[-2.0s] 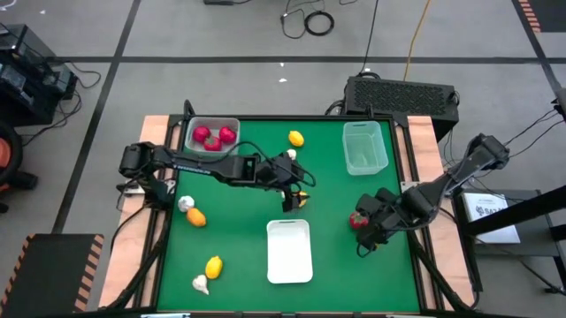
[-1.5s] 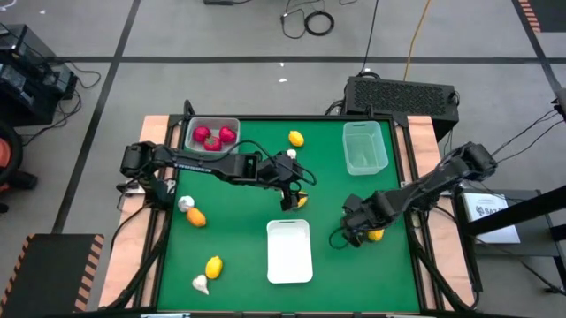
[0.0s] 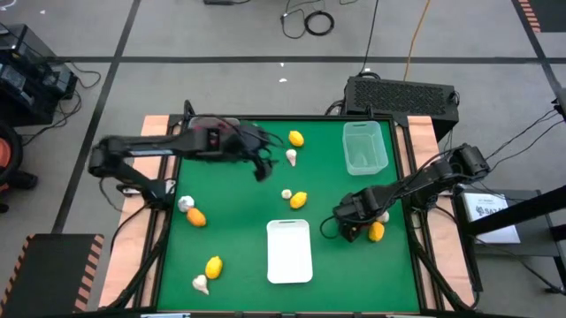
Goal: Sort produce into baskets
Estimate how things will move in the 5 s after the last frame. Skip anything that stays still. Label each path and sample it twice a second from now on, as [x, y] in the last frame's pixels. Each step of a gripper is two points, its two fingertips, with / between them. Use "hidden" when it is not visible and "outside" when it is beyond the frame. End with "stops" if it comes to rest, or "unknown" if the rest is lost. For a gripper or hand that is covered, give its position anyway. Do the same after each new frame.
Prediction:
red tomato: hidden [309, 184] [264, 153] [228, 134] [223, 128] [222, 130] stops
robot's left gripper: [267, 138]/[278, 160] [214, 122]/[230, 140] [202, 138]/[219, 152] [179, 134]/[200, 142] [176, 135]/[197, 142] [180, 133]/[200, 140] [180, 133]/[200, 140] [197, 137]/[214, 144] [226, 144]/[238, 153] [247, 172]/[256, 186] [278, 177]/[282, 198]
robot's right gripper: [355, 230]/[366, 220] [318, 204]/[328, 193] [257, 161]/[266, 154] [221, 143]/[229, 138] [217, 136]/[226, 131] [217, 137]/[226, 129] [218, 131]/[229, 124] [240, 138]/[248, 133] [294, 166]/[301, 151] [309, 202]/[316, 182] [340, 213]/[348, 191]

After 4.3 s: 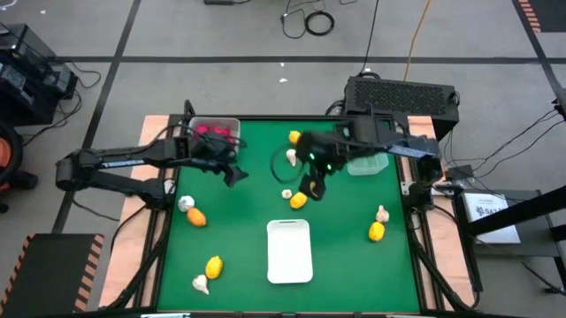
small garlic bulb: [287, 193] [287, 193] [287, 193] hidden hidden hidden [296, 212] hidden hidden hidden [299, 240]
robot's left gripper: [238, 162]/[249, 175] [268, 177]/[274, 195] [282, 178]/[283, 198] [290, 185]/[291, 200] [288, 187]/[288, 196] [288, 191]/[288, 192] [297, 198]/[297, 198] [292, 242]/[292, 243] [292, 245]/[293, 245] [296, 240]/[296, 241] [288, 228]/[290, 235]
robot's right gripper: [305, 185]/[313, 166] [319, 217]/[325, 194] [355, 211]/[364, 193] [354, 213]/[360, 197] [355, 213]/[361, 196] [354, 212]/[360, 194] stops

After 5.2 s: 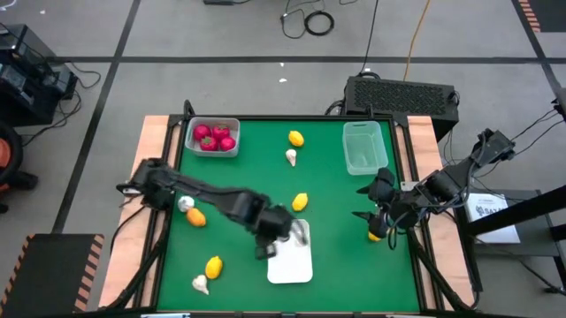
white garlic bulb: [201, 284] [201, 284] hidden hidden hidden hidden hidden [219, 280] [265, 254] [293, 243] [293, 257]
robot's left gripper: [269, 229]/[270, 238] [218, 266]/[218, 275] [192, 287]/[192, 299] [198, 279]/[199, 301] [200, 275]/[201, 296] [200, 274]/[201, 294] [200, 280]/[200, 293] [221, 266]/[222, 280] [284, 236]/[286, 248] [294, 234]/[295, 246] [293, 232]/[295, 249]
robot's right gripper: [352, 212]/[357, 192] [337, 209]/[344, 193] [325, 215]/[333, 198] [325, 217]/[332, 200] [324, 217]/[331, 200] [324, 218]/[331, 200] [323, 214]/[330, 197] [322, 211]/[329, 195] [322, 219]/[328, 202] stops

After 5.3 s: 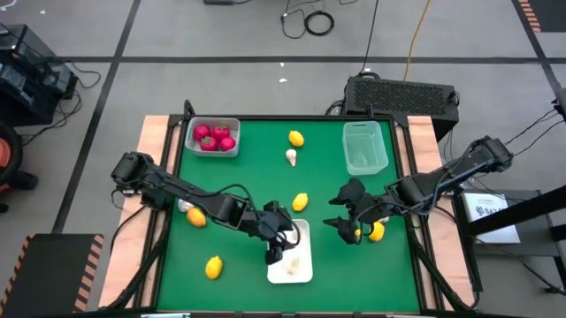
white garlic bulb: [186, 204] [186, 204] [186, 204] [186, 204] [186, 204] [185, 204] [205, 200] [274, 212] [290, 243] [290, 248] [290, 249]
robot's left gripper: [293, 230]/[294, 247] [219, 197]/[231, 207] [184, 193]/[195, 206] [181, 194]/[189, 208] [183, 197]/[187, 205] [183, 199]/[185, 203] [192, 194]/[193, 194] [264, 208]/[264, 208] [282, 239]/[282, 239] stops
robot's right gripper: [324, 221]/[329, 204] [325, 222]/[328, 202] [321, 213]/[326, 194] [315, 203]/[322, 187] [314, 200]/[321, 185] [314, 200]/[321, 185] [314, 200]/[321, 185] [313, 201]/[321, 187] [314, 209]/[322, 196] [327, 239]/[335, 230] [346, 236]/[355, 223]

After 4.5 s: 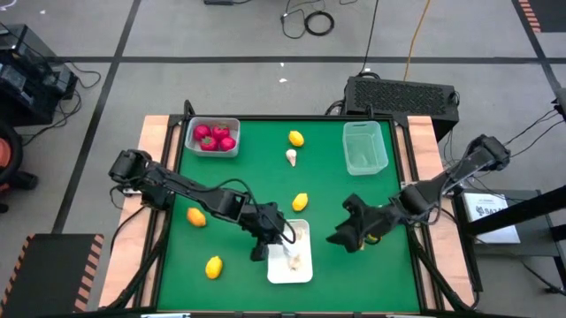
slender garlic bulb: [291, 156] [291, 156] [291, 156] [291, 156] hidden hidden hidden hidden hidden [294, 204] [289, 216]
robot's left gripper: [282, 243]/[282, 244] [282, 240]/[282, 242] [285, 223]/[286, 236] [275, 158]/[285, 162] [288, 162]/[299, 163] [288, 164]/[299, 163] [289, 164]/[299, 163] [293, 163]/[294, 163] [293, 165]/[294, 165] [285, 223]/[285, 224] [280, 247]/[280, 247]
robot's right gripper: [327, 239]/[335, 230] [346, 236]/[355, 223] [349, 236]/[354, 219] [353, 231]/[358, 213] [342, 221]/[352, 207] [345, 220]/[354, 205] [347, 221]/[356, 206] [348, 222]/[357, 207] [348, 222]/[356, 207] [348, 224]/[354, 206] [342, 232]/[346, 215]

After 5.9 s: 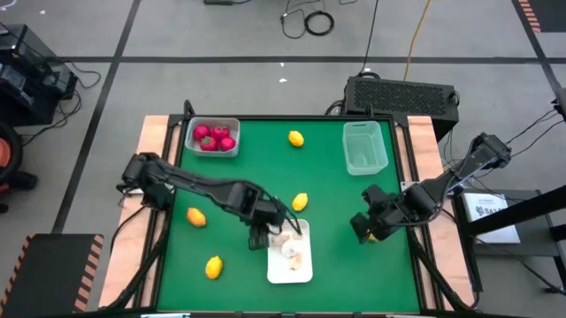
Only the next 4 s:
pinkish garlic bulb: hidden hidden hidden hidden hidden hidden hidden [300, 218] [288, 239]
robot's left gripper: [264, 220]/[266, 231] [272, 196]/[274, 206] [280, 188]/[283, 199] [285, 184]/[288, 194] [285, 185]/[287, 195] [284, 185]/[285, 196] [270, 179]/[272, 190] [241, 156]/[243, 167] [239, 176]/[240, 186]
robot's right gripper: [353, 223]/[366, 214] [377, 216]/[396, 214] [373, 214]/[392, 214] [371, 212]/[389, 214] [371, 213]/[388, 215] [373, 214]/[384, 215] [368, 205]/[377, 204] [312, 215]/[318, 207] [286, 247]/[288, 238]

